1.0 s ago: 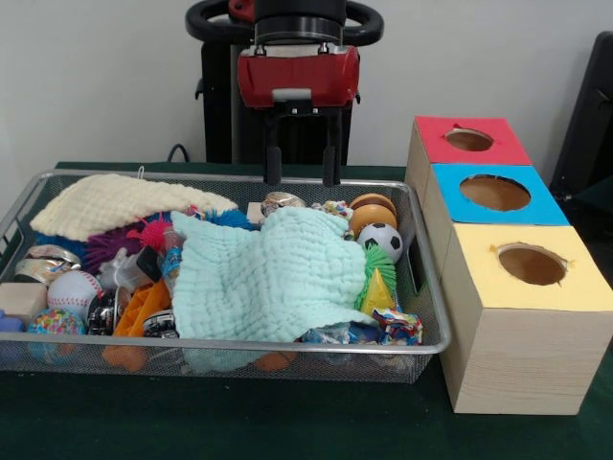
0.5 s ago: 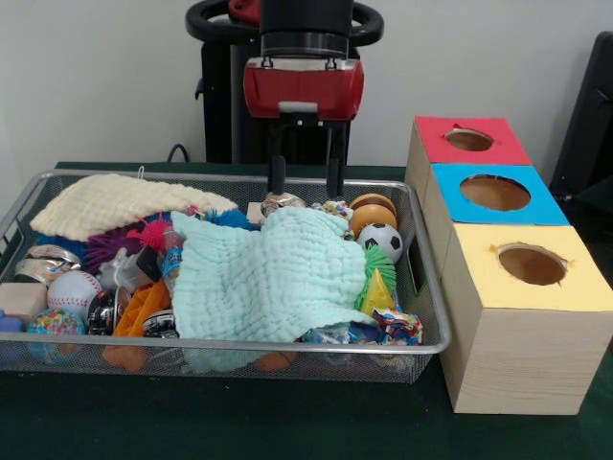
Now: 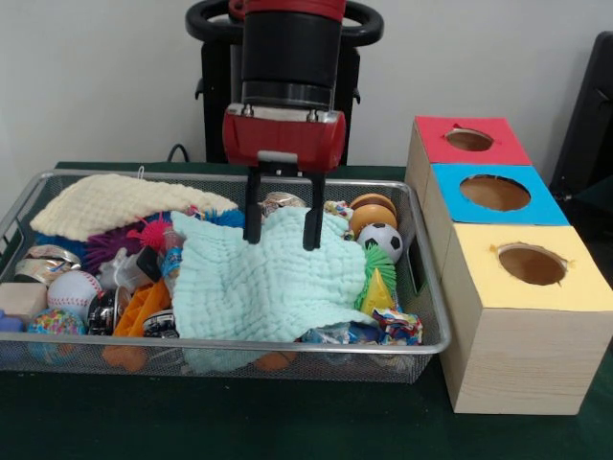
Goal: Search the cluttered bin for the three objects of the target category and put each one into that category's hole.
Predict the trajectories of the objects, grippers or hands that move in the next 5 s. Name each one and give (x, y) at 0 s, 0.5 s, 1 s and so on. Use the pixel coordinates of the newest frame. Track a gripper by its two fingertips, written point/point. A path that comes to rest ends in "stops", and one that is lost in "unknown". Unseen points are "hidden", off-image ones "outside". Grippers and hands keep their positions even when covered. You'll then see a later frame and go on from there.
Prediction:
mint green cloth: (265, 282) (265, 282) (265, 282) (264, 283) (265, 283) (271, 279) (274, 275) (274, 268) stops
gripper: (298, 247)/(255, 242) (284, 289)/(241, 284) (267, 316)/(228, 311) (252, 325)/(217, 319) (253, 326)/(218, 320) (247, 320)/(247, 320) (256, 311)/(256, 311) (288, 246)/(288, 246) (347, 165)/(347, 165) (368, 141)/(368, 141) (368, 197)/(333, 193)

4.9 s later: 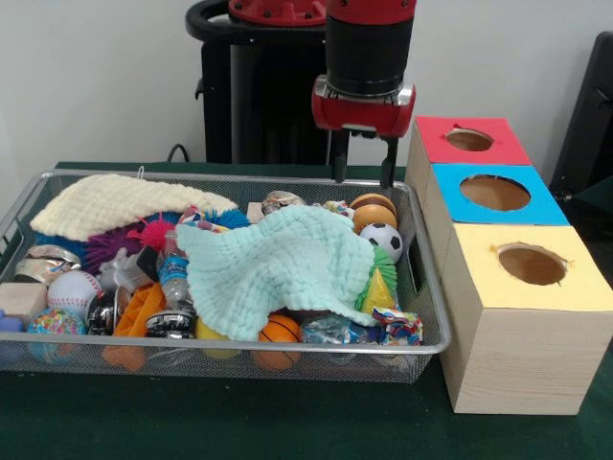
mint green cloth: (276, 267) (276, 267) (276, 267) (276, 267) (276, 269) (279, 265) (289, 263) (308, 247) (350, 211) (385, 177) (389, 168)
gripper: (369, 184)/(346, 181) (350, 212)/(314, 207) (300, 242)/(262, 235) (257, 287)/(219, 278) (246, 302)/(211, 293) (257, 290)/(237, 285) (262, 283)/(262, 283) (282, 247)/(282, 247) (348, 176)/(348, 176) (393, 130)/(393, 130) (393, 125)/(393, 125)

